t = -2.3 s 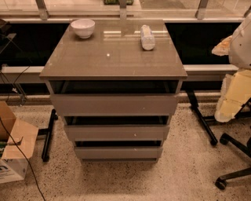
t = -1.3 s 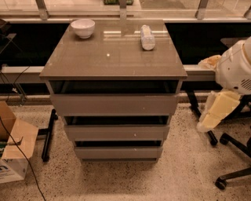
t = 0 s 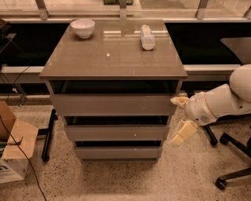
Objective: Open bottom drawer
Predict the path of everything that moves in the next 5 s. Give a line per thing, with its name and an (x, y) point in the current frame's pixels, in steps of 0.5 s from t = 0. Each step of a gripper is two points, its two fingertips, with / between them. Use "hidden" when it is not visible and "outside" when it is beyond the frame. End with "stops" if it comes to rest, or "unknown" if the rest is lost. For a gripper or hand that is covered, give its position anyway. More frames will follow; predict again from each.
robot gripper with yellow fingers: (172, 144)/(171, 100) (166, 147)/(166, 103) (158, 152)/(162, 110) (152, 158)/(159, 120) (149, 164)/(158, 132) (145, 166)/(155, 136) (140, 169)/(152, 141) (137, 170)/(150, 144) (136, 171)/(149, 148) (136, 168)/(148, 149) (136, 165)/(147, 148)

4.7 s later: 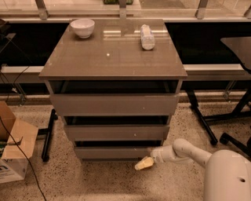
robot gripper with yellow fingers: (136, 168)/(148, 149) (136, 164)/(146, 146) (135, 162)/(146, 145) (134, 162)/(143, 147) (132, 163)/(138, 153) (130, 164)/(132, 160) (128, 168)/(133, 159) (127, 170)/(136, 153) (126, 171)/(138, 148) (125, 168)/(138, 145) (127, 165)/(140, 144)

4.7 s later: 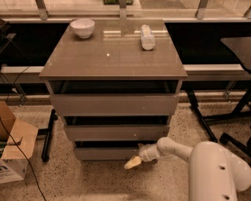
gray drawer: (118, 151) (118, 151) (118, 152) (118, 153) (118, 156) (118, 155) (118, 155) (118, 155) (118, 157) (117, 160) (117, 162)
robot gripper with yellow fingers: (126, 167)/(139, 144) (128, 164)/(141, 144) (130, 161)/(141, 145) (133, 156)/(139, 148) (133, 159)/(135, 154) (131, 159)/(137, 151) (130, 164)/(139, 150) (131, 169)/(140, 152) (134, 169)/(140, 154) (135, 172)/(139, 160) (134, 179)/(140, 163)

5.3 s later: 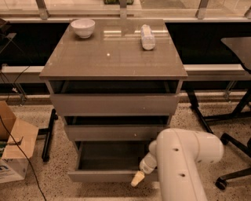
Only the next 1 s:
gray drawer: (117, 163) (117, 166) (118, 169)
robot gripper with yellow fingers: (133, 185)/(141, 164) (134, 191)/(143, 170) (135, 197)/(145, 175)

